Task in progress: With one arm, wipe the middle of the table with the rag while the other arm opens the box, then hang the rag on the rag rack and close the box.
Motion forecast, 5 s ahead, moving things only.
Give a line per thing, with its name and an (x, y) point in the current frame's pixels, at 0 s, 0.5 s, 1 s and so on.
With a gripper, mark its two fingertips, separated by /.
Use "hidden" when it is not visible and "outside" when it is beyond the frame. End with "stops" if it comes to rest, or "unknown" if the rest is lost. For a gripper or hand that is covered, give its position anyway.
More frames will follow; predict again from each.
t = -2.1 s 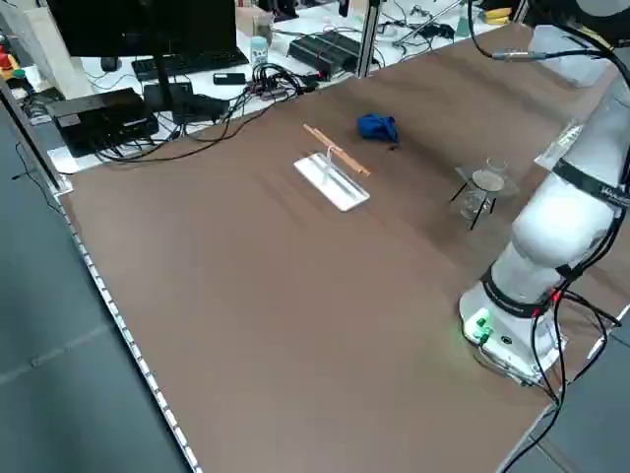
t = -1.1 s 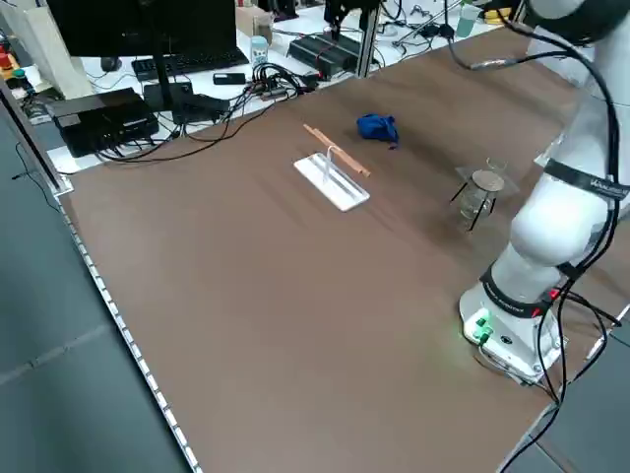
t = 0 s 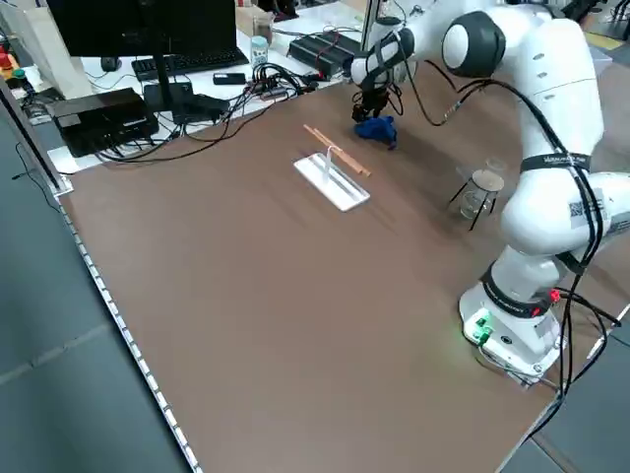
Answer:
blue rag: (376, 129) (394, 126) (412, 122) (428, 106) (443, 90) (450, 88) (453, 96) (447, 101) (437, 102) (437, 103) (454, 105)
robot's left gripper: (375, 118)/(360, 127) (378, 122)/(376, 123) (403, 117)/(402, 118) (409, 106)/(408, 107) (436, 79)/(435, 80) (460, 59)/(459, 61) (453, 84)/(452, 85) (431, 88)/(430, 90) (419, 88)/(418, 89) (433, 100)/(432, 101) (463, 101)/(462, 102)
robot's right gripper: (547, 43)/(546, 43) (554, 49)/(554, 49) (555, 51)/(555, 51) (560, 51)/(560, 51) (569, 41)/(568, 42) (596, 29)/(596, 29) (606, 34)/(606, 34) (590, 8)/(588, 10) outside outside outside

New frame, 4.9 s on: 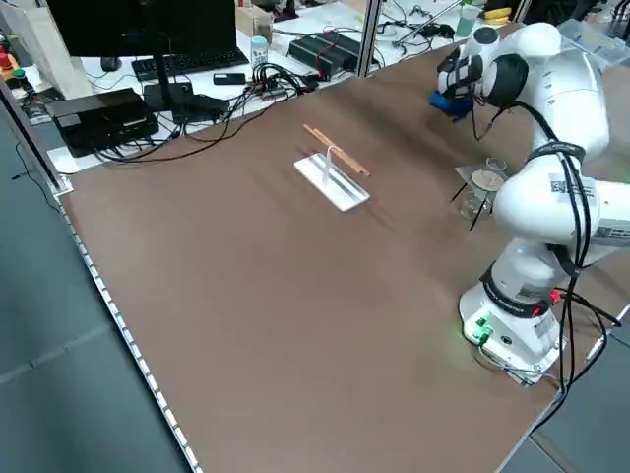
blue rag: (451, 103) (469, 109) (487, 114) (451, 109) (415, 104) (381, 106) (348, 110) (338, 116) (333, 119) (329, 125) (325, 132)
robot's left gripper: (456, 100)/(455, 101) (486, 102)/(485, 103) (494, 114)/(493, 115) (448, 109)/(446, 110) (412, 93)/(411, 93) (377, 83)/(375, 84) (346, 91)/(344, 91) (332, 99)/(331, 99) (326, 103)/(325, 103) (322, 118)/(321, 117) (318, 123)/(317, 122)

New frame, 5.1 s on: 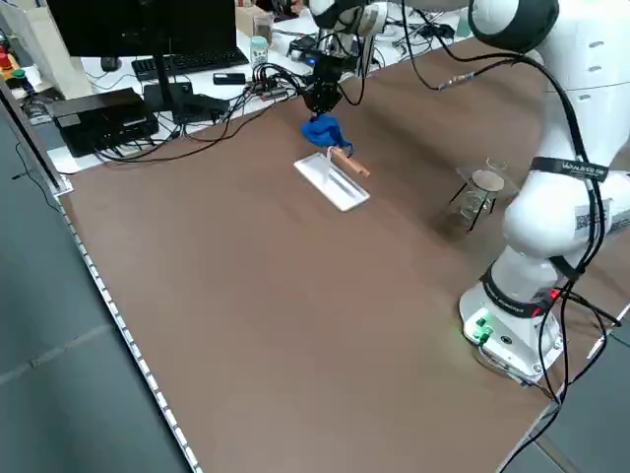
robot's left gripper: (317, 125)/(315, 125) (316, 127)/(315, 127) (320, 127)/(313, 127) (326, 123)/(307, 124) (328, 107)/(307, 109) (356, 12)/(332, 21) outside/(366, 1) (385, 6)/(358, 15) stops
robot's right gripper: outside outside outside outside outside outside (626, 35)/(626, 35) (605, 51)/(605, 51) (605, 38)/(605, 38) (576, 34)/(576, 34) (566, 39)/(566, 39)

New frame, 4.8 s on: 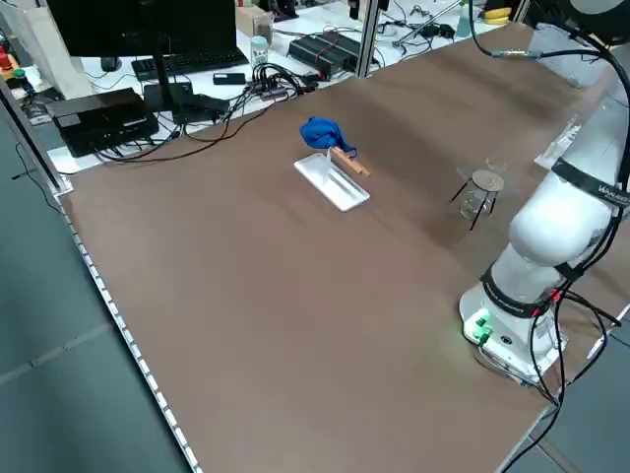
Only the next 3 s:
robot's right gripper: (569, 37)/(569, 37) (565, 30)/(565, 28) outside outside outside outside outside

